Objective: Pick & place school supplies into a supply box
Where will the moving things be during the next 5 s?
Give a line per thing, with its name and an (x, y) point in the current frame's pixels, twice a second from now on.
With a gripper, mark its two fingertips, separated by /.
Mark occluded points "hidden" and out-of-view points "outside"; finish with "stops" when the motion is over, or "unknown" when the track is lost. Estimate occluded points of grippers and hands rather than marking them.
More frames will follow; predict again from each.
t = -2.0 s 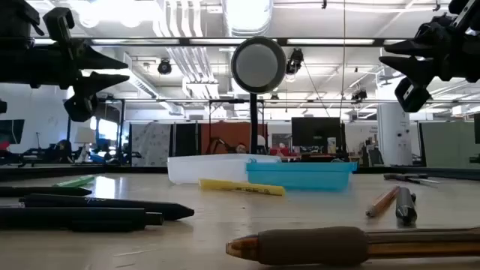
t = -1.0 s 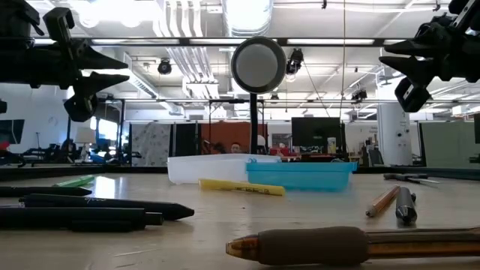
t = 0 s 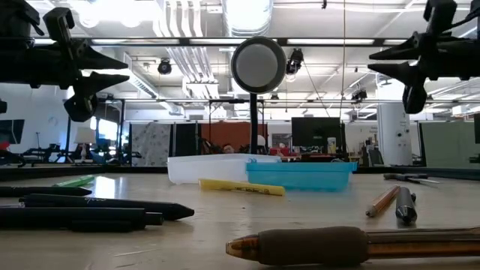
scissors: (409, 178) (409, 178) (409, 178) (409, 178) (409, 178) (406, 178) (403, 177) (388, 165) (324, 125) (268, 125) (240, 146)
robot's right gripper: (368, 61)/(368, 67) (366, 79)/(366, 85) (366, 114)/(368, 118) (383, 136)/(387, 138) (392, 159)/(406, 162) (389, 180)/(415, 182) (403, 186)/(415, 186) (383, 167)/(388, 168) (316, 119)/(320, 122) (263, 120)/(267, 124) (238, 140)/(245, 145)

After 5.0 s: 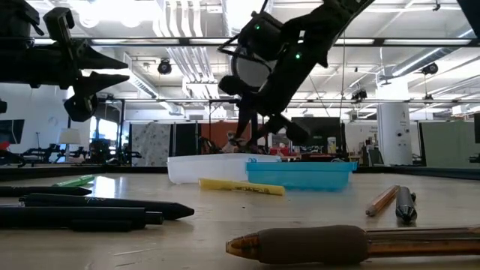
green pen: (76, 182) (76, 182) (76, 182) (76, 182) (76, 182) (76, 182) (76, 182) (74, 183) (87, 181) (211, 97) (275, 124)
robot's left gripper: (127, 82)/(126, 74) (127, 83)/(127, 75) (127, 83)/(127, 75) (129, 70)/(129, 62) (111, 98)/(117, 92) (85, 141)/(96, 137) (67, 172)/(93, 166) (66, 192)/(86, 190) (97, 177)/(99, 176) (213, 96)/(213, 96) (219, 132)/(219, 132)
robot's right gripper: (238, 140)/(245, 145) (237, 122)/(253, 133) (305, 112)/(315, 115) (328, 113)/(334, 113) (381, 146)/(387, 143) (384, 148)/(393, 146) (378, 151)/(386, 147) (383, 155)/(391, 150) (390, 160)/(396, 156) (369, 150)/(374, 148) (392, 130)/(401, 129)

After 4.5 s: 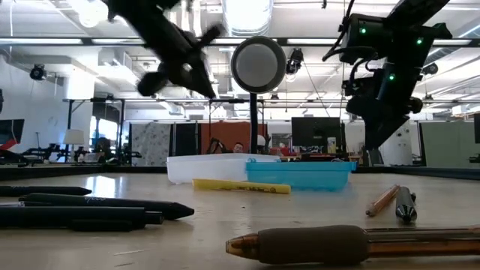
green pen: (211, 97) (275, 124) (339, 151) (391, 173) (391, 173) (390, 173) (389, 173) (364, 152) (327, 131) (292, 128) (257, 125)
robot's left gripper: (213, 96)/(213, 96) (219, 132)/(219, 132) (216, 118)/(218, 117) (201, 104)/(209, 101) (174, 108)/(182, 105) (161, 106)/(169, 102) (161, 105)/(169, 102) (162, 104)/(170, 101) (159, 111)/(167, 107) (170, 106)/(177, 103) (171, 106)/(178, 103)
robot's right gripper: (369, 150)/(374, 148) (392, 130)/(401, 129) (385, 125)/(394, 125) (371, 147)/(380, 141) (379, 166)/(383, 161) (381, 177)/(385, 173) (381, 180)/(384, 179) (360, 163)/(361, 163) (328, 117)/(328, 118) (286, 111)/(287, 112) (258, 129)/(259, 130)

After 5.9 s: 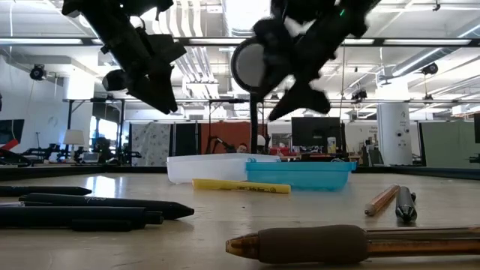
orange pencil: (384, 200) (384, 200) (384, 200) (381, 200) (363, 198) (355, 171) (326, 128) (262, 131) (234, 152) (217, 154) hidden
robot's left gripper: (170, 109)/(175, 107) (166, 115)/(171, 114) (164, 119)/(169, 117) (165, 118)/(170, 117) (165, 118)/(171, 116) (166, 118)/(172, 115) (168, 116)/(174, 114) (169, 110)/(175, 107) (160, 85)/(166, 81) (159, 88)/(164, 84) (139, 107)/(144, 104)
robot's right gripper: (256, 105)/(268, 119) (392, 115)/(378, 122) (424, 158)/(401, 159) (412, 193)/(385, 190) (414, 206)/(408, 205) (410, 181)/(410, 181) (374, 123)/(374, 123) (297, 131)/(297, 131) (263, 149)/(263, 149) (265, 155)/(264, 154) (263, 137)/(257, 132)

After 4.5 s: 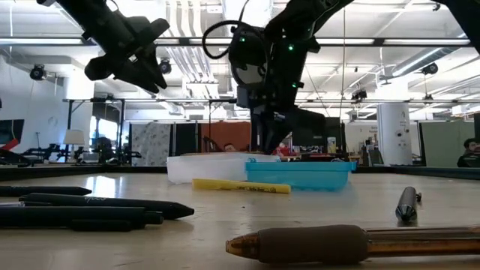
black pen: (41, 192) (41, 192) (41, 192) (41, 192) (41, 192) (41, 192) (69, 166) (109, 127) hidden hidden hidden
robot's left gripper: (159, 88)/(164, 84) (139, 107)/(144, 104) (79, 122)/(70, 120) (39, 136)/(24, 133) (41, 150)/(21, 148) (28, 200)/outside (32, 198)/(31, 199) (189, 98)/(189, 98) (216, 142)/(222, 137) (203, 103)/(209, 97) (150, 98)/(155, 89)
robot's right gripper: (265, 155)/(264, 154) (263, 137)/(257, 132) (285, 86)/(278, 85) (334, 98)/(322, 97) (379, 123)/(362, 118) (399, 132)/(379, 126) (385, 121)/(375, 115) (366, 110)/(368, 108) (365, 115)/(368, 113) (408, 118)/(381, 120) (440, 128)/(388, 129)

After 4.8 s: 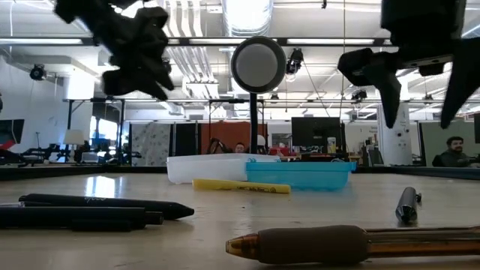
dark gray pen: (408, 204) (408, 204) (409, 204) (343, 90) (281, 117) (239, 155) hidden hidden hidden hidden hidden
robot's left gripper: (167, 95)/(172, 87) (137, 101)/(141, 92) (137, 90)/(140, 80) (137, 92)/(140, 83) (136, 94)/(140, 84) (135, 94)/(139, 84) (128, 100)/(131, 91) (124, 98)/(127, 88) (123, 98)/(124, 88) (118, 99)/(120, 88) (113, 102)/(114, 92)
robot's right gripper: (435, 126)/(390, 126) (432, 161)/(374, 159) (425, 214)/(411, 212) (351, 100)/(349, 100) (265, 128)/(264, 128) (249, 148)/(244, 145) (254, 104)/(246, 98) (405, 73)/(366, 83) outside/(464, 113) (444, 224)/(379, 198) outside/(424, 262)

